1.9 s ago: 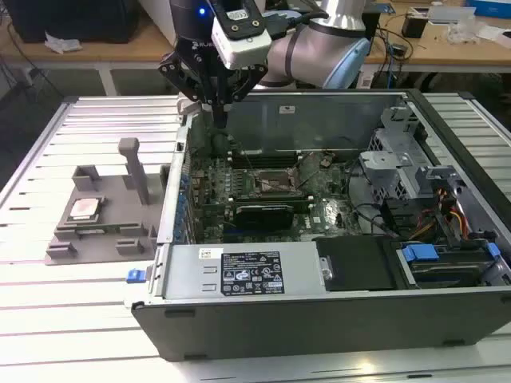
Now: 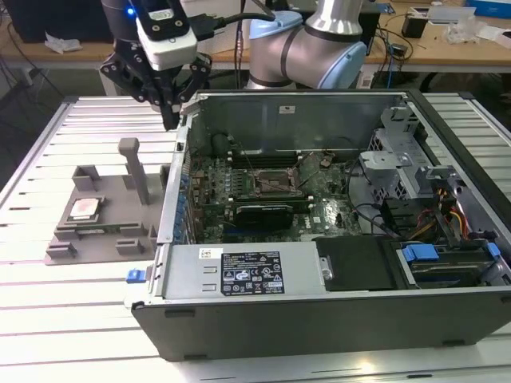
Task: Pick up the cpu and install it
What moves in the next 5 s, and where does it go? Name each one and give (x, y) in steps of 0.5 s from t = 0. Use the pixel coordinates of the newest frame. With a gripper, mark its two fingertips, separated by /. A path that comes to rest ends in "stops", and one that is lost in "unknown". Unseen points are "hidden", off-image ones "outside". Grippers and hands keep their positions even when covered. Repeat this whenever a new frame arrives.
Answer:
black two-finger gripper: (168, 129)/(174, 128) (161, 129)/(166, 129) (153, 130)/(158, 129) (145, 130)/(151, 129) (137, 130)/(143, 129) (130, 130)/(136, 129) (124, 130)/(130, 129) (118, 131)/(124, 129) (112, 131)/(117, 129) (103, 131)/(109, 130) (95, 131)/(101, 130)

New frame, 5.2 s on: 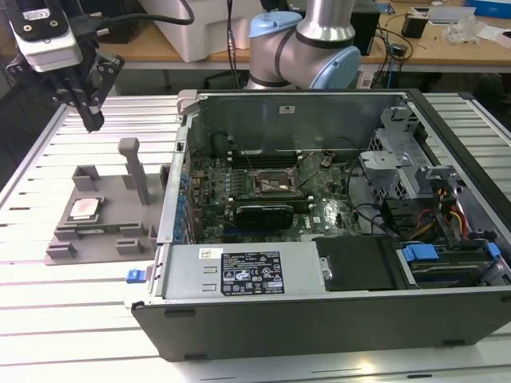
black two-finger gripper: (92, 131)/(97, 130) (84, 131)/(90, 130) (77, 131)/(82, 130) (69, 132)/(74, 130) (62, 132)/(67, 130) (55, 132)/(60, 131) (48, 132)/(54, 131) (42, 132)/(47, 131) (34, 132)/(40, 132) (29, 133)/(34, 132) (24, 133)/(29, 132)

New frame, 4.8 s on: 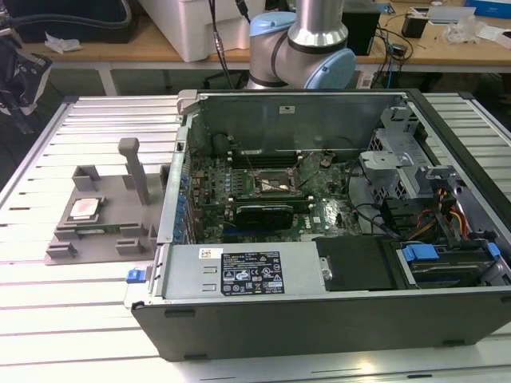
black two-finger gripper: (26, 133)/(31, 132) (21, 134)/(26, 132) (16, 134)/(21, 133) (13, 134)/(19, 133) (15, 134)/(20, 133) (17, 134)/(22, 133) (18, 134)/(23, 133) (20, 134)/(25, 132) (26, 133)/(31, 132) (27, 136)/(32, 135) (32, 142)/(37, 140)

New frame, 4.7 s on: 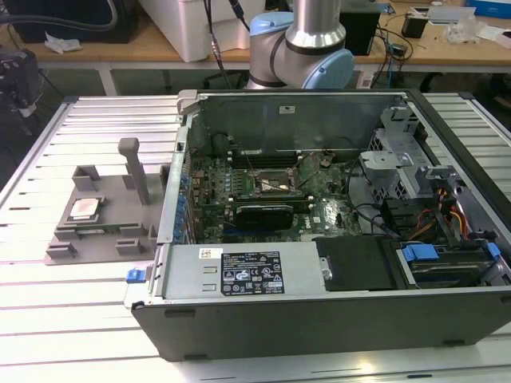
black two-finger gripper: (27, 137)/(32, 136) (36, 145)/(40, 144) (43, 153)/(47, 151) (47, 160)/(52, 159) (45, 166)/(56, 164) (42, 172)/(60, 170) (39, 177)/(64, 175) (37, 183)/(68, 180) (40, 187)/(70, 184) (44, 190)/(73, 187) (48, 192)/(77, 189)

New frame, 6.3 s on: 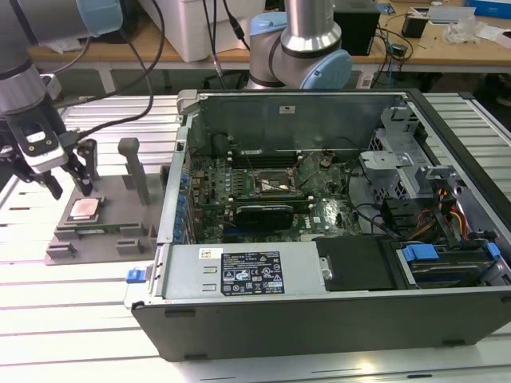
black two-finger gripper: (59, 198)/(86, 195) (62, 202)/(89, 199) (65, 206)/(91, 203) (68, 210)/(93, 207) (69, 212)/(95, 209) (69, 212)/(96, 209) (69, 213)/(97, 210) stops

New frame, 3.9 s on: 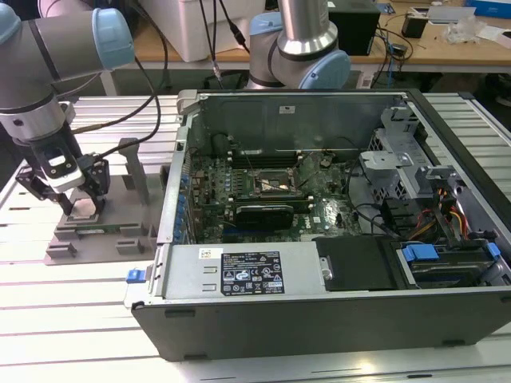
silver square CPU: (84, 208) (84, 208) (84, 208) (84, 208) (84, 208) (84, 208) (82, 205) (77, 197) (72, 188) (64, 177) (59, 167)
black two-finger gripper: (69, 215)/(98, 211) (69, 215)/(98, 213) (69, 215)/(98, 213) (69, 215)/(98, 213) (70, 215)/(97, 213) (70, 215)/(97, 213) (68, 212)/(96, 209) (63, 203)/(91, 200) (58, 195)/(87, 191) (51, 183)/(81, 179) (44, 173)/(75, 169)

